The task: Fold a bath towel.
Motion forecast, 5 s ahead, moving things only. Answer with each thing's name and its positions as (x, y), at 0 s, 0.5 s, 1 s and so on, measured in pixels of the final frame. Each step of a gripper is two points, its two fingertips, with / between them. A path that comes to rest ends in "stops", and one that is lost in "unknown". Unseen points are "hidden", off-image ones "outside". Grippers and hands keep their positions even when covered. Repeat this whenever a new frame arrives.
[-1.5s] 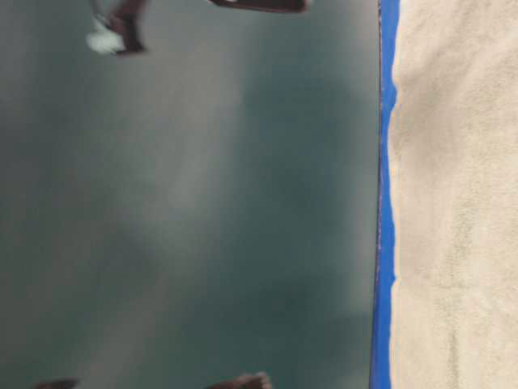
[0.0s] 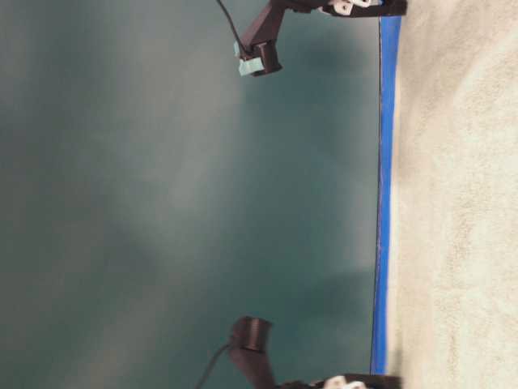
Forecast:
cream bath towel: (457, 199) (446, 200) (435, 201) (472, 156) (516, 105) hidden hidden hidden hidden hidden hidden

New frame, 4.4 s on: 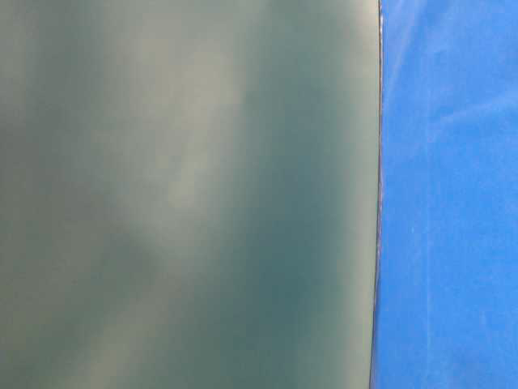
cream bath towel: hidden hidden hidden (436, 196) (351, 203) (284, 211) (261, 201) (348, 187) (438, 161) (458, 147) (459, 148)
right gripper: outside outside outside outside (147, 8)/(154, 4) outside outside (254, 23)/(258, 18) (292, 50)/(295, 45) outside outside

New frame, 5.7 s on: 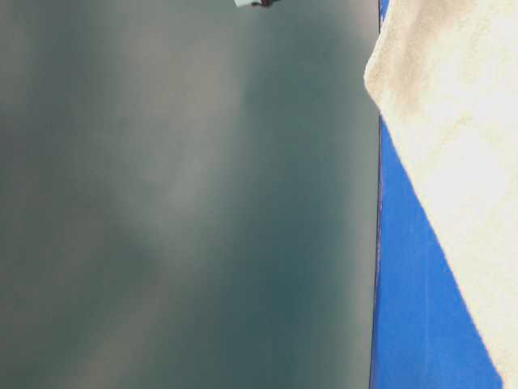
cream bath towel: (461, 150) (459, 147) (456, 144) (462, 165) (478, 211) (475, 211) (472, 211) stops
right gripper: outside outside outside outside (516, 174)/(516, 158) outside outside (420, 121)/(427, 106) (417, 103)/(425, 88) (421, 80)/(430, 63) (415, 62)/(424, 45)

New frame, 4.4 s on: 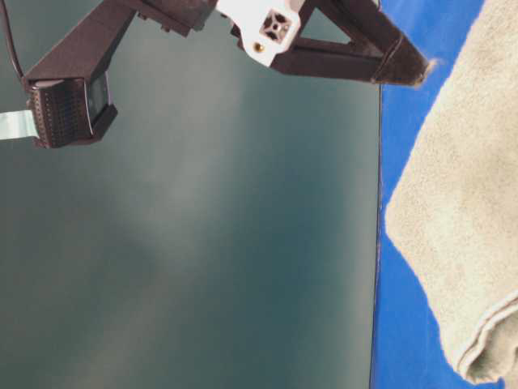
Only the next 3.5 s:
cream bath towel: (469, 211) (469, 211) (469, 211) (460, 194) (451, 177) (451, 181) (453, 189) (453, 190)
left gripper: outside outside outside outside (429, 41)/(417, 28) (400, 64)/(372, 50) (364, 93)/(316, 76) (135, 242)/(120, 208)
right gripper: (420, 82)/(429, 66) (426, 72)/(435, 54) (367, 17)/(375, 4) outside outside outside outside outside

